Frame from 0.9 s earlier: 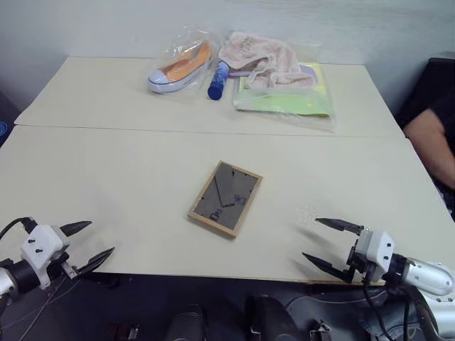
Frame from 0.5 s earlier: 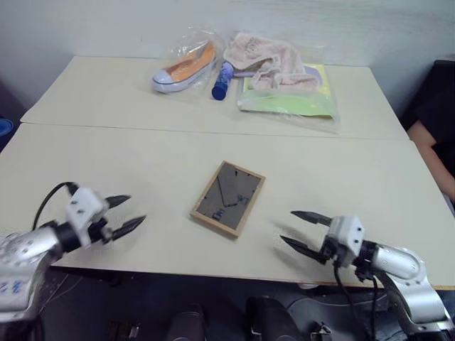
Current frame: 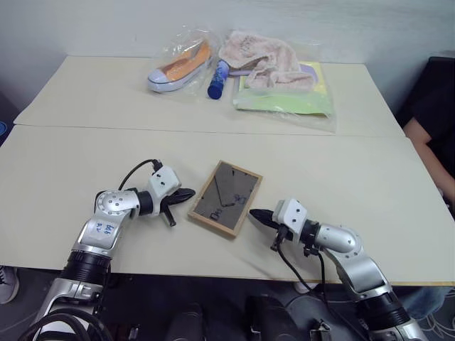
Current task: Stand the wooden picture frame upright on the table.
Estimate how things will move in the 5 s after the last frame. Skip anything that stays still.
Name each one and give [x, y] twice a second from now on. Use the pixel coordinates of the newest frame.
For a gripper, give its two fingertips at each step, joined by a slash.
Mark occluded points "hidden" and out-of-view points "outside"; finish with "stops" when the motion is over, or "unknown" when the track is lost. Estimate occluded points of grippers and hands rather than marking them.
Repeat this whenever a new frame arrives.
wooden picture frame: [226, 199] [227, 198] [230, 198] [231, 196] [233, 190] [238, 180] [241, 179] [243, 175] [223, 192] [237, 197] [250, 168]
left gripper: [196, 193]/[195, 191] [199, 208]/[199, 205] [203, 209]/[201, 209] [214, 206]/[208, 209] [219, 203]/[215, 206] [218, 198]/[215, 202] [219, 199]/[215, 203] [220, 193]/[216, 196] [201, 200]/[198, 203] [214, 202]/[210, 205] [188, 193]/[179, 185]
right gripper: [250, 210]/[250, 212] [253, 203]/[253, 205] [256, 213]/[256, 215] [254, 216]/[254, 218] [252, 201]/[249, 209] [251, 167]/[241, 190] [246, 163]/[229, 188] [248, 170]/[237, 205] [287, 156]/[279, 200] [260, 173]/[255, 194] [264, 169]/[256, 184]

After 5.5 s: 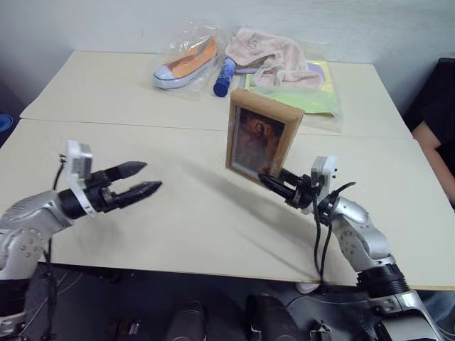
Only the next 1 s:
wooden picture frame: [262, 139] [264, 168] [267, 164]
left gripper: [162, 183]/[147, 164] [177, 210]/[167, 181] [166, 215]/[156, 188]
right gripper: [267, 166]/[257, 175] [265, 192]/[257, 200] [282, 197]/[271, 219]

